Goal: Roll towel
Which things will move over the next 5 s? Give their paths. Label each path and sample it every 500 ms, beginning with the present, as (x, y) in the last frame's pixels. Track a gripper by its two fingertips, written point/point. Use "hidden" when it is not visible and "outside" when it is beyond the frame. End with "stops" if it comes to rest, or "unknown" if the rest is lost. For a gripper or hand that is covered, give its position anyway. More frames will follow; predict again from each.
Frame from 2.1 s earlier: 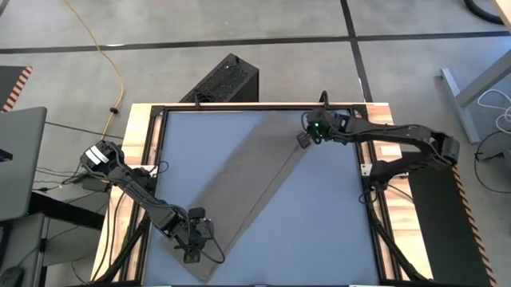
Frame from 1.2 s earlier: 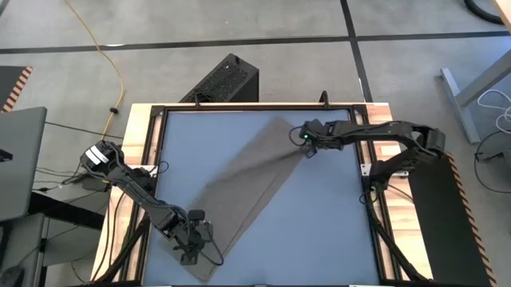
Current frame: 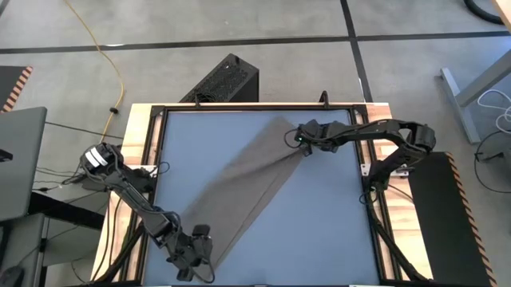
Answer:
robot's left gripper: (210, 262)/(209, 266) (210, 270)/(207, 278) (207, 276)/(204, 283) (207, 281)/(206, 284) (206, 279)/(205, 279) (201, 282)/(201, 282) (199, 284)/(199, 284) stops
robot's right gripper: (318, 136)/(318, 136) (317, 137)/(318, 137) (316, 137)/(317, 137) (316, 137)/(316, 137) (315, 138)/(316, 137) (315, 137)/(316, 137) (315, 136)/(316, 135) (314, 137)/(318, 134) (297, 150)/(301, 146) (285, 168)/(289, 164) (285, 171)/(289, 166)

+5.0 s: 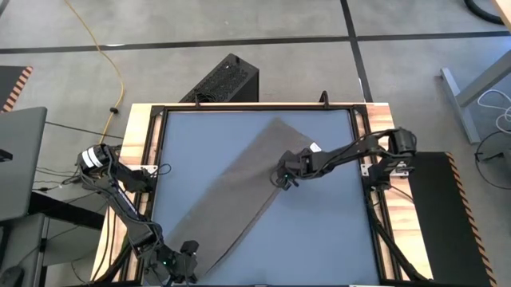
robot's right gripper: (285, 171)/(289, 166) (285, 169)/(286, 168) (281, 175)/(287, 168) (282, 174)/(284, 171) (281, 175)/(285, 169) (277, 184)/(282, 174) (275, 187)/(276, 178) (277, 187)/(276, 178) (276, 183)/(276, 179) (275, 180)/(274, 179) (281, 185)/(281, 185)

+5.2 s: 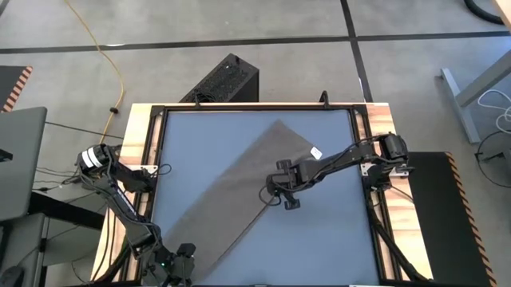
gray towel: (233, 202) (233, 202) (233, 202) (233, 202) (234, 197) (239, 194) (246, 190) (252, 187) stops
robot's left gripper: outside outside outside outside (191, 282)/(191, 282) (193, 269)/(193, 269) (192, 269)/(192, 269) (192, 270)/(192, 270) (205, 261)/(204, 264) (206, 255)/(205, 261) (201, 265)/(198, 271)
robot's right gripper: (281, 187)/(281, 186) (283, 190)/(282, 185) (279, 180)/(279, 172) (269, 146)/(271, 142) (281, 134)/(282, 132) (290, 126)/(290, 125) (296, 131)/(296, 130) (306, 124)/(307, 124) (308, 122)/(314, 118) (284, 163)/(287, 155) (252, 226)/(252, 219)

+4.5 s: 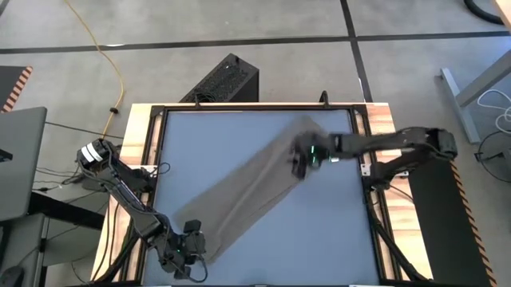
robot's left gripper: (206, 255)/(205, 261) (201, 265)/(198, 271) (205, 269)/(205, 270) (206, 261)/(206, 261) (209, 253)/(209, 253) (209, 253)/(209, 253) (214, 256)/(214, 256) (215, 257)/(215, 257) (215, 259)/(215, 259) (214, 266)/(214, 266) (214, 269)/(214, 269)
robot's right gripper: (284, 163)/(287, 155) (252, 226)/(252, 219) (232, 255)/(232, 251) (219, 262)/(219, 262) (219, 264)/(219, 263) (216, 265)/(216, 264) (218, 264)/(218, 263) (217, 269)/(217, 268) (219, 257)/(219, 256) (220, 260)/(220, 259) (220, 262)/(220, 261)

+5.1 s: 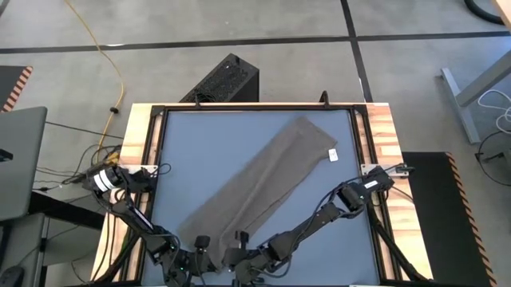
gray towel: (255, 193) (252, 199) (248, 204) stops
robot's left gripper: (213, 269)/(213, 269) (204, 277)/(204, 277) (195, 281)/(195, 281) stops
robot's right gripper: (222, 261)/(222, 260) (252, 211)/(252, 211) (299, 173)/(301, 172) (317, 161)/(326, 159) (320, 165)/(328, 163) (320, 161)/(320, 161) (320, 159)/(325, 158) (319, 158)/(328, 156) (320, 161)/(326, 160) stops

